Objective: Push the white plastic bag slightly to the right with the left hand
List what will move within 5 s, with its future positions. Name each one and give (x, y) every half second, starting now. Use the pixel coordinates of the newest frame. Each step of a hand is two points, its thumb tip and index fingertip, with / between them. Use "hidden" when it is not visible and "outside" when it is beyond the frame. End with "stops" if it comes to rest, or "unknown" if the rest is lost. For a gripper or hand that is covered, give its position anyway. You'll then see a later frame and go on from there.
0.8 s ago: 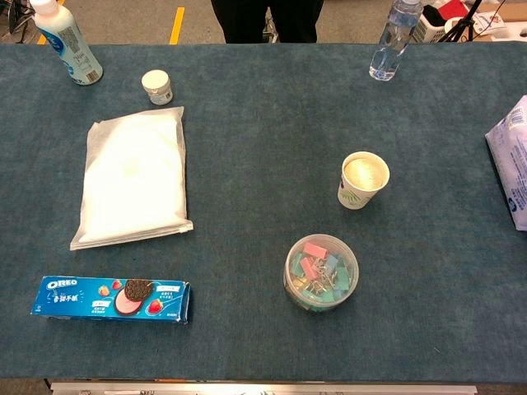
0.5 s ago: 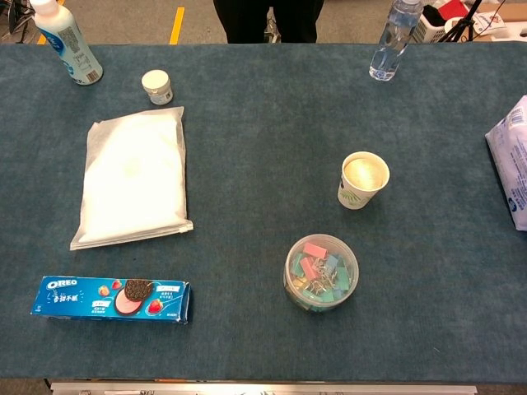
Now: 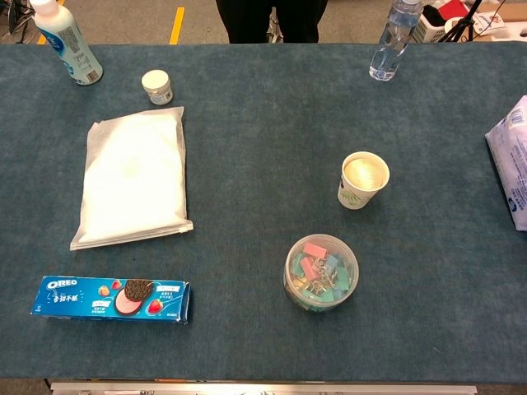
left robot hand: outside outside outside outside outside (86, 231)/(102, 196) (117, 228)/(134, 177) (127, 241)/(139, 184) (131, 256)/(145, 198) (132, 258)/(148, 199) (127, 257)/(142, 199)

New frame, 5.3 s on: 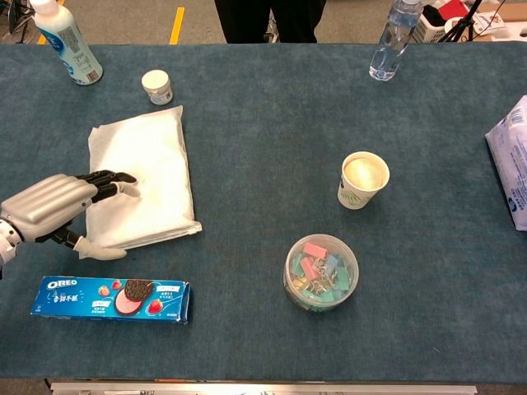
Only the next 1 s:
left robot hand: (125, 253)/(138, 195) (124, 249)/(140, 186) (49, 202)/(67, 140)

